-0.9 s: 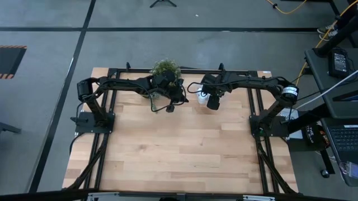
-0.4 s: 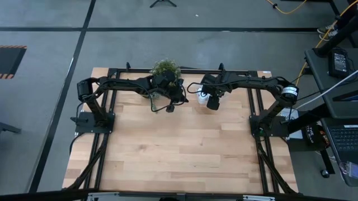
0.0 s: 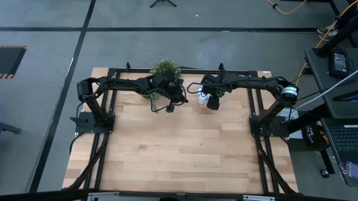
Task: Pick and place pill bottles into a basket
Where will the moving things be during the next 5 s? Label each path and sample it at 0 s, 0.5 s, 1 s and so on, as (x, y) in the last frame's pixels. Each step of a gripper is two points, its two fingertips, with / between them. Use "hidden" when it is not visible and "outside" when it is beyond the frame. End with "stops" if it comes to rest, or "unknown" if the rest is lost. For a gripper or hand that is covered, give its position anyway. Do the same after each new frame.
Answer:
robot's left gripper: (188, 102)/(188, 102) (188, 102)/(188, 102) (188, 102)/(188, 102) (191, 98)/(191, 98) (181, 87)/(181, 87) (167, 94)/(167, 94) (150, 91)/(150, 91) (141, 92)/(141, 92) (141, 95)/(141, 95) stops
robot's right gripper: (212, 100)/(214, 94) (212, 100)/(214, 94) (212, 100)/(215, 92) (218, 87)/(219, 85) (217, 97)/(217, 97) (219, 103)/(219, 103) stops

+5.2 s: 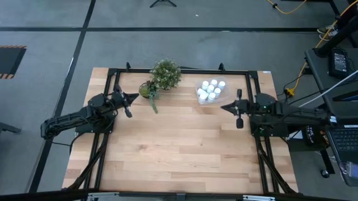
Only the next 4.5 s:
robot's right gripper: (221, 108)/(221, 107) (228, 113)/(228, 112) (225, 114)/(225, 114) (225, 118)/(225, 117) (225, 118)/(225, 117) (227, 122)/(226, 121) stops

